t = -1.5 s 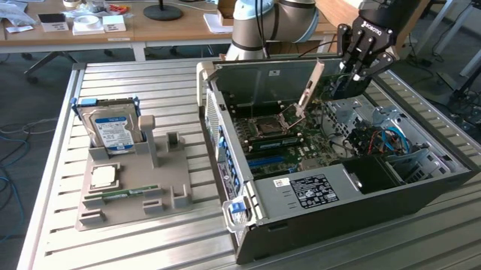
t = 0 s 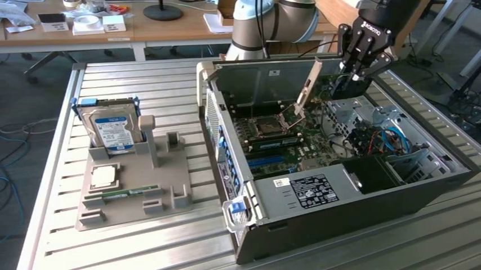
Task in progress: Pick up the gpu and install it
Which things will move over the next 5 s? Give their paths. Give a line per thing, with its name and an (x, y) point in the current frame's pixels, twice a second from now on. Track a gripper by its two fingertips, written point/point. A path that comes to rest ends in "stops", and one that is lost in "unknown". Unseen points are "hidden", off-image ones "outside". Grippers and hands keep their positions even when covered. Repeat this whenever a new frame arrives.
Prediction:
graphics card with metal bracket: (332, 89) (332, 89) (332, 89) (331, 89) (331, 89) (331, 90) (331, 90) (328, 91) (325, 92) (323, 94) (320, 95)
gripper: (341, 83)/(347, 88) (341, 83)/(347, 88) (343, 83)/(348, 88) (342, 83)/(347, 88) (342, 83)/(347, 88) (342, 83)/(347, 89) (341, 84)/(346, 89) (339, 84)/(344, 90) (335, 85)/(339, 91) (331, 88)/(335, 94) (330, 89)/(334, 95)

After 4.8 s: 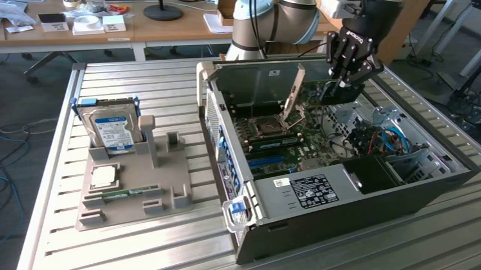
graphics card with metal bracket: (321, 94) (318, 96) (316, 98) (314, 100) (314, 100) (314, 101) (313, 102) (313, 103) stops
gripper: (331, 89)/(335, 94) (328, 91)/(332, 96) (324, 94)/(329, 99) (324, 94)/(328, 99) (324, 95)/(328, 101) (323, 96)/(328, 102) (323, 96)/(328, 102) (323, 96)/(328, 102) (322, 98)/(327, 104) stops

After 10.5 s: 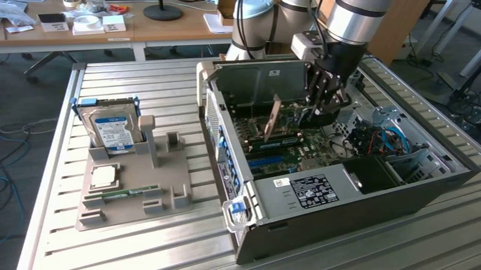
graphics card with metal bracket: (299, 119) (299, 119) (298, 120) (298, 120) (297, 121) (296, 122) (295, 124) (293, 125) (292, 126) stops
gripper: (309, 114)/(312, 119) (308, 115)/(312, 120) (308, 115)/(311, 120) (307, 115)/(311, 121) (307, 115)/(310, 121) (306, 117)/(309, 123) (304, 119)/(308, 124) (302, 120)/(306, 125) (300, 121)/(303, 127) stops

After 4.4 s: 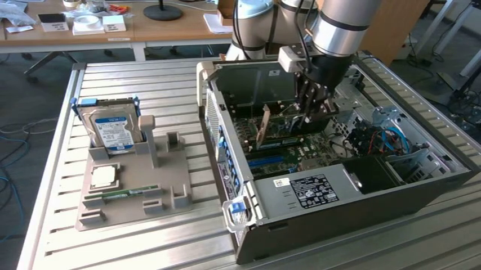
graphics card with metal bracket: (291, 127) (290, 128) (289, 129) (288, 130) (287, 131) (286, 132) (285, 133) (284, 134) (283, 136) stops
gripper: (300, 121)/(303, 127) (299, 123)/(302, 128) (298, 123)/(302, 129) (297, 124)/(301, 129) (296, 124)/(299, 130) (295, 126)/(299, 131) (293, 127)/(297, 133) (291, 129)/(294, 135) stops

